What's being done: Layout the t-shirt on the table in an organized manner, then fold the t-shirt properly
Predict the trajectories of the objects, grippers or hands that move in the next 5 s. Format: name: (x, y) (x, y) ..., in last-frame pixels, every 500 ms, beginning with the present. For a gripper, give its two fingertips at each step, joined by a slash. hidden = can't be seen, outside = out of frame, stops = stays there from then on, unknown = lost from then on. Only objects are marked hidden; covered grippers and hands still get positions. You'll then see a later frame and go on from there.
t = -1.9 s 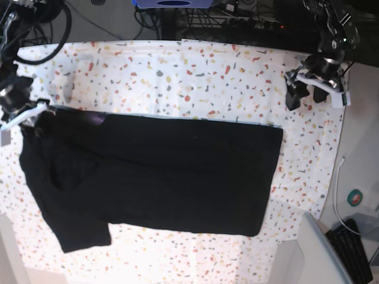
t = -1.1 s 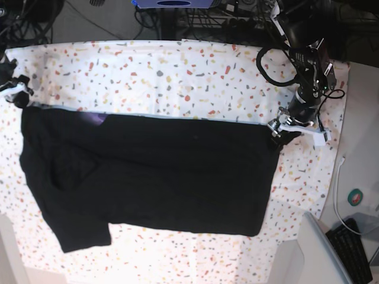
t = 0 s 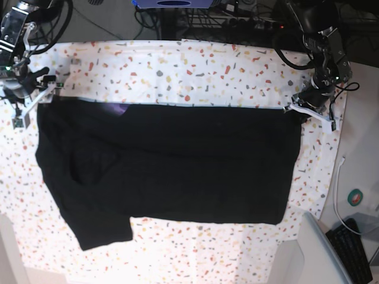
black t-shirt: (165, 166) (168, 165) (168, 165) (171, 164) (172, 163) (172, 163) (172, 161) (171, 154) (165, 119) stops
robot's left gripper: (298, 123)/(297, 123) (302, 124)/(301, 125) (301, 125)/(301, 125) (306, 125)/(305, 126) (306, 122)/(305, 122) (306, 120)/(305, 120) (306, 120)/(305, 120) (304, 111)/(304, 111) (303, 71)/(302, 71) (323, 74)/(300, 77) (353, 98)/(352, 99)
robot's right gripper: (47, 109)/(30, 107) (31, 109)/(31, 109) (29, 98)/(29, 98) (47, 123)/(47, 123) (48, 105)/(47, 105) (55, 104)/(44, 98) (48, 106)/(44, 94) (42, 98)/(41, 97) (29, 68)/(29, 67) (21, 71)/(16, 60) (29, 159)/(17, 152)

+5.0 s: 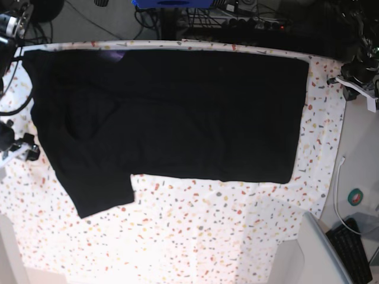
robot's left gripper: (349, 98)/(349, 98) (347, 95)/(347, 95) (347, 95)/(346, 95) (346, 95)/(346, 95) (347, 95)/(347, 95) (348, 94)/(348, 94) (349, 94)/(349, 94) (348, 96)/(348, 96) (330, 126)/(330, 126) (315, 155)/(306, 155) (300, 165)/(282, 168)
robot's right gripper: (33, 160)/(20, 154) (54, 161)/(41, 158) (49, 162)/(48, 162) (57, 128)/(56, 128) (51, 162)/(39, 160) (65, 168)/(53, 167) (59, 164)/(45, 162) (54, 170)/(54, 170) (44, 189)/(44, 189) (47, 197)/(47, 197) (53, 203)/(53, 203)

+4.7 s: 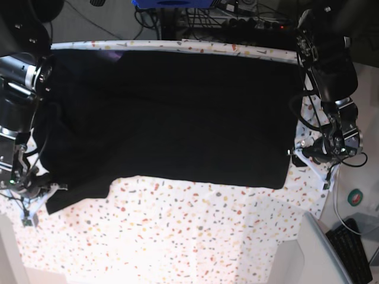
black t-shirt: (162, 119) (164, 119) (167, 118) (169, 118) (171, 117) (173, 117) (173, 117) (173, 117) (173, 117) (173, 120) (174, 126)
robot's left gripper: (313, 162)/(295, 163) (292, 168)/(275, 171) (281, 169)/(280, 169) (295, 135)/(294, 135) (319, 127)/(305, 129) (330, 147)/(315, 150) (307, 180)/(294, 185) (323, 178)/(302, 186) (309, 170)/(288, 179) (290, 176)/(288, 177) (306, 188)/(305, 188)
robot's right gripper: (46, 203)/(46, 203) (56, 203)/(55, 203) (55, 203)/(54, 203) (55, 199)/(55, 199) (56, 199)/(55, 199) (56, 199)/(55, 199) (55, 199)/(55, 199) (55, 196)/(55, 196) (56, 196)/(55, 196) (56, 194)/(55, 194) (67, 213)/(67, 213)

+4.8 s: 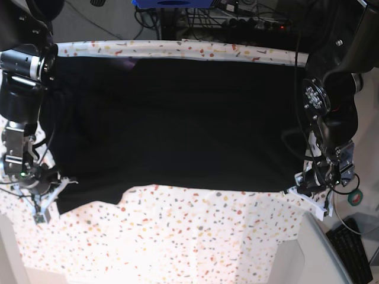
black t-shirt: (174, 127) (175, 125) (175, 124) (175, 117) (174, 106) (175, 104) stops
robot's left gripper: (298, 191)/(298, 191) (305, 182)/(304, 182) (298, 179)/(297, 179) (305, 152)/(304, 152) (304, 137)/(303, 137) (307, 134)/(307, 134) (302, 129)/(301, 129) (312, 129)/(303, 126) (310, 129)/(309, 129) (300, 103)/(300, 103) (302, 112)/(302, 112)
robot's right gripper: (56, 202)/(56, 202) (68, 224)/(67, 224) (58, 217)/(58, 217) (45, 170)/(44, 170) (49, 134)/(49, 134) (47, 116)/(47, 116) (57, 104)/(57, 104) (61, 95)/(51, 96) (47, 133)/(46, 133) (49, 141)/(48, 141) (43, 153)/(42, 153)

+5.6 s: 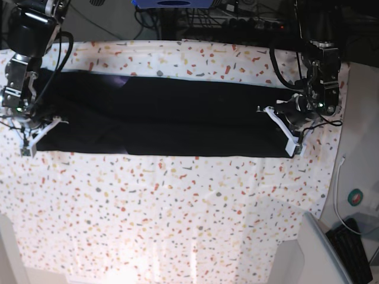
black t-shirt: (164, 117) (164, 117) (164, 117) (166, 116) (167, 114) (162, 114) (155, 114) (152, 114) stops
robot's left gripper: (274, 128)/(274, 128) (314, 139)/(314, 139) (308, 135)/(286, 146) (290, 137)/(279, 141) (309, 132)/(307, 133) (248, 120)/(245, 119) (213, 132)/(210, 131) (198, 138)/(195, 137) (194, 142)/(191, 141) (185, 137)/(182, 136) (184, 138)/(181, 137)
robot's right gripper: (43, 135)/(43, 134) (28, 147)/(28, 147) (38, 135)/(38, 135) (37, 132)/(36, 132) (37, 129)/(36, 129) (38, 130)/(37, 130) (37, 130)/(37, 130) (38, 130)/(37, 130) (37, 130)/(36, 130) stops

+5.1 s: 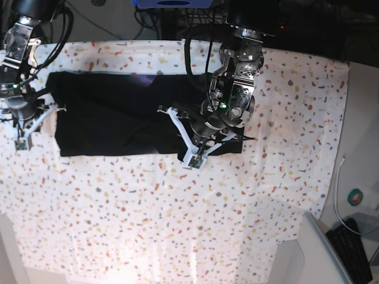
robot's left gripper: (184, 138)/(181, 137) (191, 136)/(166, 126) (171, 137)/(146, 121) (313, 102)/(313, 102) (340, 84)/(339, 84) (330, 87)/(330, 87) (300, 95)/(300, 95) (288, 107)/(288, 107) (270, 113)/(270, 113) (244, 119)/(244, 119) (223, 121)/(223, 121)
robot's right gripper: (36, 133)/(36, 133) (36, 133)/(36, 133) (37, 136)/(37, 136) (116, 151)/(116, 152) (176, 143)/(176, 143) (108, 169)/(107, 169) (63, 129)/(34, 128) (80, 131)/(55, 127) (74, 128)/(50, 123) (85, 126)/(66, 121) (71, 128)/(69, 127)

